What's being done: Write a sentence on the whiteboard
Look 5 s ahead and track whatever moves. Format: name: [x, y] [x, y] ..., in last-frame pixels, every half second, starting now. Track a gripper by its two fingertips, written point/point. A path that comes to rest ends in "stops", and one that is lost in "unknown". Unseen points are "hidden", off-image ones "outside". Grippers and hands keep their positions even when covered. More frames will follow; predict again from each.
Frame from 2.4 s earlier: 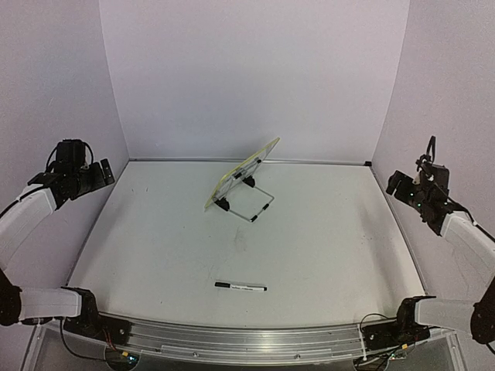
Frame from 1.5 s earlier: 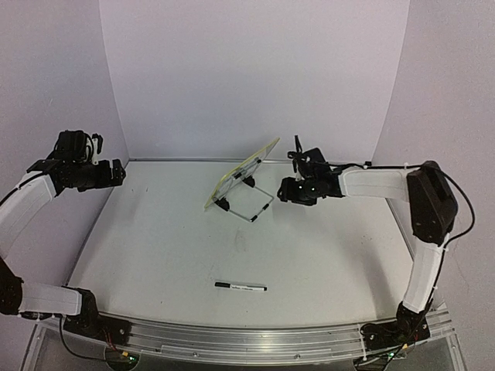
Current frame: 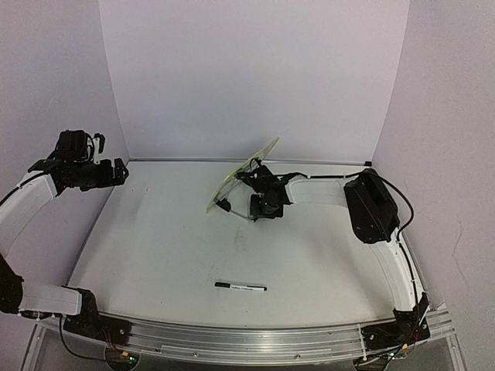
yellow-framed whiteboard on stand: [243, 176] [258, 179] [273, 183] [277, 184] [277, 184] [277, 184] [275, 183] [270, 183] [245, 192] [221, 207] [216, 213]
left gripper: [128, 174]/[125, 171] [129, 174]/[126, 171] [129, 174]/[126, 171] [130, 174]/[127, 171] [131, 175]/[128, 172] [132, 175]/[129, 172] [132, 175]/[129, 172] [133, 176]/[130, 173] [136, 175]/[133, 172] [143, 182]/[141, 179] [161, 214]/[159, 211]
right gripper: [254, 219]/[257, 216] [279, 217]/[281, 213] [301, 220]/[304, 214] [315, 201]/[318, 195] [297, 191]/[303, 186] [278, 196]/[285, 192] [269, 203]/[275, 200] [273, 198]/[277, 195] [260, 202]/[262, 199] [245, 214]/[247, 211] [242, 222]/[247, 217]

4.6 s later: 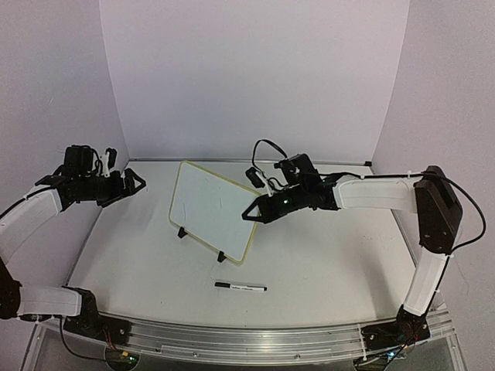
yellow-framed whiteboard on stand: [215, 211] [216, 213] [217, 213] [217, 213] [222, 211] [232, 207] [239, 205] stops
left gripper: [145, 185]/[143, 182] [167, 225]/[165, 222] [184, 235]/[181, 232] [186, 237]/[181, 232] [194, 238]/[189, 234] [210, 242]/[203, 238] [222, 242]/[214, 238] [227, 242]/[219, 237] [232, 280]/[229, 273] [232, 292]/[229, 283] [231, 295]/[228, 284]
right gripper: [242, 217]/[244, 214] [241, 224]/[248, 218] [261, 213]/[266, 209] [275, 208]/[280, 205] [287, 206]/[291, 202] [300, 204]/[304, 201] [306, 206]/[310, 203] [311, 203]/[315, 200] [306, 209]/[310, 206] [303, 213]/[307, 209] [302, 213]/[306, 209]

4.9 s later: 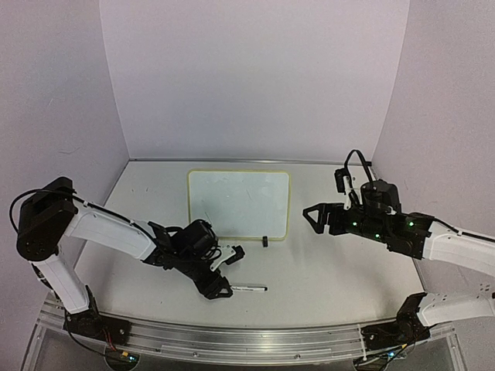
white marker pen: [242, 288] [242, 289] [243, 291] [242, 287] [245, 275] [250, 255] [254, 254] [261, 260] [264, 261] [273, 254] [288, 228]
black marker cap: [224, 287] [224, 290] [224, 293] [225, 292] [227, 285] [233, 269] [236, 268] [244, 273] [246, 274] [255, 264] [268, 231]
left gripper: [231, 294]/[229, 284] [228, 295]/[227, 287] [225, 295]/[224, 291] [225, 294]/[223, 291] [226, 288]/[225, 284] [231, 273]/[229, 270] [234, 274]/[231, 270] [241, 278]/[238, 275] [243, 280]/[241, 276] [242, 269]/[240, 265] [233, 226]/[233, 222]
right gripper: [302, 213]/[306, 209] [302, 213]/[306, 209] [302, 213]/[306, 209] [310, 211]/[313, 208] [313, 215]/[315, 212] [293, 239]/[294, 234] [280, 254]/[280, 247] [271, 256]/[271, 250] [269, 258]/[268, 253] [275, 252]/[274, 248] [291, 227]/[291, 223]

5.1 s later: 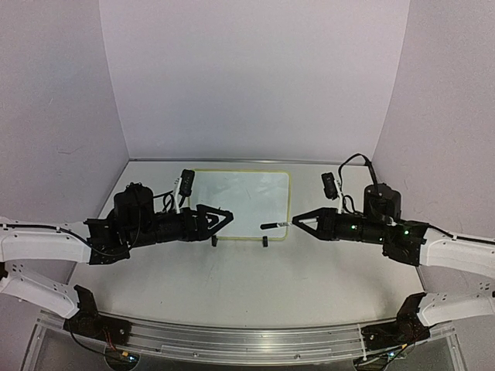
white marker pen: [289, 223] [271, 214] [261, 212] [261, 209] [261, 210] [269, 210] [286, 202] [280, 220] [277, 225] [275, 225] [280, 220]
black marker cap: [269, 226] [246, 218] [237, 215] [235, 212] [234, 213] [228, 214] [213, 210] [207, 258] [206, 277] [211, 289] [212, 291]
left gripper: [233, 218]/[232, 214] [245, 223]/[244, 218] [244, 215]/[244, 209] [242, 212]/[242, 209] [239, 214]/[238, 211] [232, 215]/[232, 211] [218, 211]/[217, 208] [213, 261]/[212, 257] [211, 278]/[211, 274] [210, 281]/[210, 276] [205, 264]/[205, 258]
right gripper: [292, 223]/[292, 220] [271, 213]/[271, 209] [261, 211]/[261, 207] [261, 208]/[261, 204] [262, 209]/[262, 205] [272, 210]/[272, 206] [290, 202]/[291, 199] [282, 219]/[282, 215] [278, 224]/[278, 220] [275, 224]/[275, 220] [281, 220]/[281, 216]

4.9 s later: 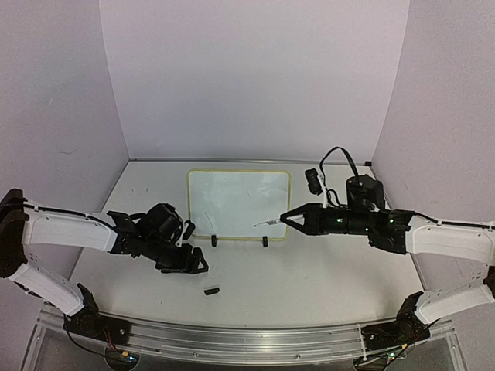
white marker pen: [280, 220] [283, 215] [285, 212] [286, 211] [284, 212] [282, 212] [259, 204] [238, 202] [232, 195] [226, 186] [224, 181]
left gripper: [207, 271]/[208, 266] [192, 218]/[191, 213] [201, 203]/[200, 199] [208, 195]/[207, 190] [211, 194]/[209, 190] [207, 199]/[205, 195] [195, 197]/[194, 193] [195, 204]/[193, 201] [194, 207]/[193, 204] [194, 208]/[193, 205] [192, 200]/[191, 197]
right gripper: [280, 220]/[280, 216] [284, 215]/[284, 211] [285, 212]/[285, 208] [286, 211]/[286, 207] [284, 212]/[284, 208] [282, 212]/[282, 209] [258, 204]/[258, 200] [237, 202]/[238, 199] [231, 195]/[232, 191] [225, 186]/[226, 182] [223, 181]/[224, 178]

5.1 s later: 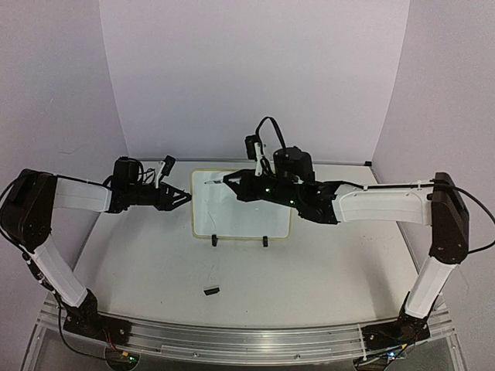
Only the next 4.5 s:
white marker pen: [224, 181] [223, 180] [219, 182] [215, 184] [212, 186] [214, 185] [215, 186] [216, 192] [216, 188] [216, 181]
left gripper: [192, 199]/[190, 196] [197, 196]/[196, 193] [198, 201]/[196, 198] [199, 206]/[197, 203] stops
right gripper: [223, 181]/[224, 177] [222, 180]/[223, 176] [218, 182]/[218, 178] [214, 184]/[214, 180] [210, 186]/[211, 182] [212, 185]/[213, 182] [214, 185]/[214, 182] [215, 191]/[215, 187] [216, 188]/[216, 184] [215, 181]/[216, 177]

